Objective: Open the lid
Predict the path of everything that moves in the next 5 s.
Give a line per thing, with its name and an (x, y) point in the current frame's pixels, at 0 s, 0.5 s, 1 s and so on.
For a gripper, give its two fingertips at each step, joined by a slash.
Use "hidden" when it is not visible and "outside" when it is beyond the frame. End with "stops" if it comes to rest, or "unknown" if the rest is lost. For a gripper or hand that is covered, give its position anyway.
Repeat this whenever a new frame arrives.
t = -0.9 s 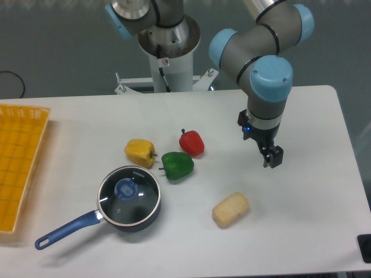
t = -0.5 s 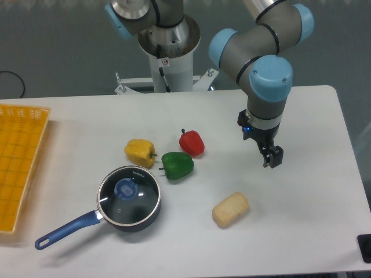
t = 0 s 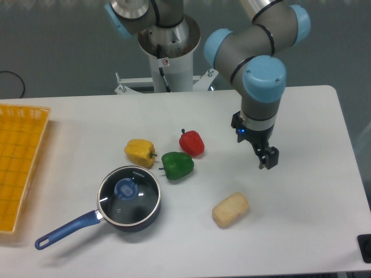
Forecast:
gripper: (265, 166)/(245, 141) (237, 174)/(215, 151) (201, 180)/(181, 156) (160, 186)/(143, 161) (142, 197)/(127, 171) (140, 200)/(126, 174) (137, 207)/(123, 181) (135, 208)/(122, 181) (131, 207)/(118, 181) (130, 205)/(119, 183) (129, 205)/(119, 183)

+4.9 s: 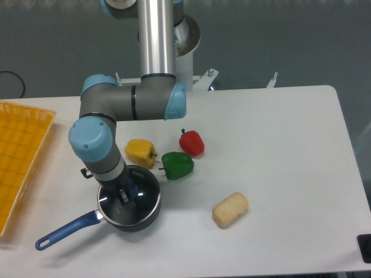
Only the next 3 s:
glass lid with blue knob: (129, 195) (129, 194) (129, 194) (131, 191) (140, 184) (157, 177) (179, 171)
gripper: (130, 205)/(119, 183) (129, 204)/(120, 185) (129, 203)/(120, 185) (131, 200)/(122, 183) (138, 192)/(128, 175) (156, 186)/(146, 169) (186, 176)/(176, 159)

